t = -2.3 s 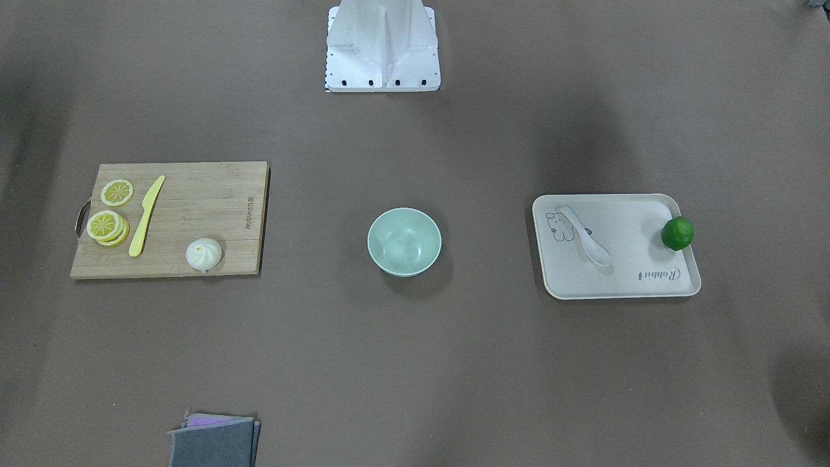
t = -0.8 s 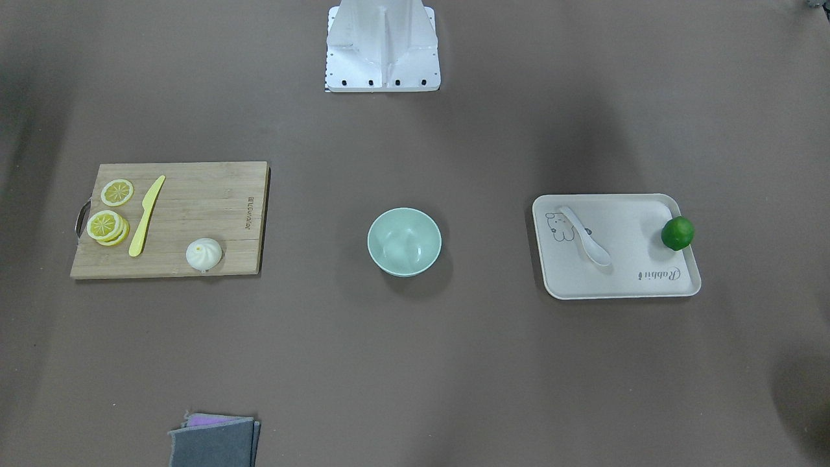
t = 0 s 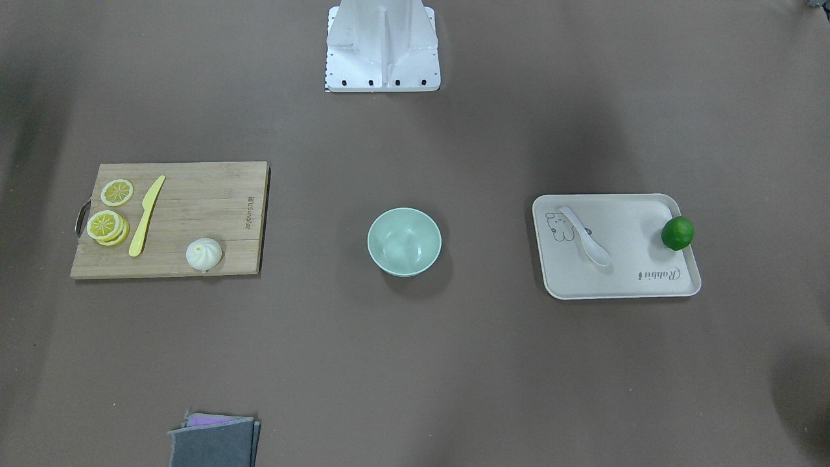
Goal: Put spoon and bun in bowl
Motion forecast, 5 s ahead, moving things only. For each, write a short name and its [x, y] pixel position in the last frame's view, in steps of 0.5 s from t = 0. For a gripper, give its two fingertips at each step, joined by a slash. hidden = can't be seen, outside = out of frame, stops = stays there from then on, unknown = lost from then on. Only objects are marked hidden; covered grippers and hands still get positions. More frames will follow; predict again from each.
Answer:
white soup spoon: [587, 237] [587, 237] [587, 237] [587, 237] [587, 237] [587, 237] [587, 237] [587, 237] [586, 240] [585, 243] [552, 236]
robot's left gripper: outside outside [789, 200]/[739, 194] [713, 223]/[667, 223] [658, 234]/[615, 244] [610, 223]/[568, 234] [596, 217]/[556, 229] [600, 223]/[559, 235] [592, 232]/[570, 238] [588, 237]/[580, 239] [548, 235]/[540, 236]

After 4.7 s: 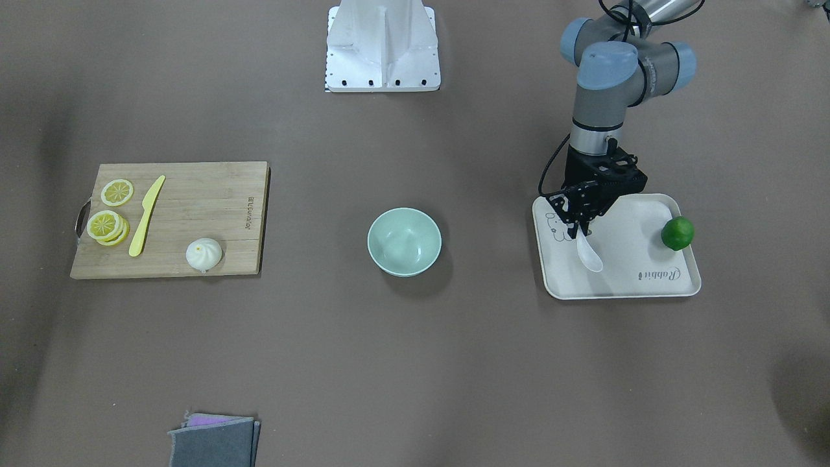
white soup spoon: [585, 244] [534, 231] [482, 218] [451, 211] [443, 211] [437, 211] [437, 211] [425, 211] [417, 220] [409, 230] [406, 233]
white steamed bun: [204, 254] [204, 254] [204, 254] [204, 254] [204, 254] [204, 254] [204, 254] [204, 259] [223, 260] [243, 261] [288, 256]
robot's left gripper: [582, 236]/[574, 238] [522, 230]/[514, 231] [469, 210]/[460, 210] [445, 206]/[436, 207] [439, 206]/[430, 206] [438, 205]/[430, 205] [437, 205]/[428, 205] [424, 208]/[415, 208] [412, 216]/[403, 216] [427, 209]/[392, 210] [513, 219]/[461, 215]
robot's right gripper: outside outside [111, 207]/[56, 203] [207, 225]/[156, 218] [223, 253]/[175, 248] [218, 259]/[178, 254] [206, 260]/[195, 259] [203, 264]/[195, 263] [206, 267]/[201, 266] [226, 267]/[221, 266] [307, 256]/[302, 256]

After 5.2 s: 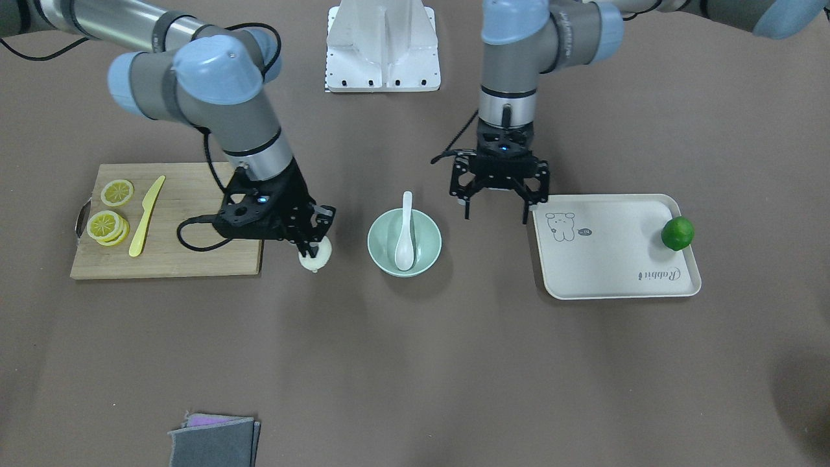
white steamed bun: [315, 253] [369, 254] [406, 256] stops
robot's left gripper: [568, 240]/[513, 235] [616, 257]/[557, 247] [621, 259]/[563, 248] [634, 268]/[576, 259] [710, 266]/[648, 261] outside/[803, 213] outside outside outside outside outside
robot's right gripper: [349, 254]/[345, 254] [399, 248]/[394, 247] [418, 244]/[393, 244] [333, 223]/[279, 232] [153, 238]/[90, 246] outside outside outside outside outside outside

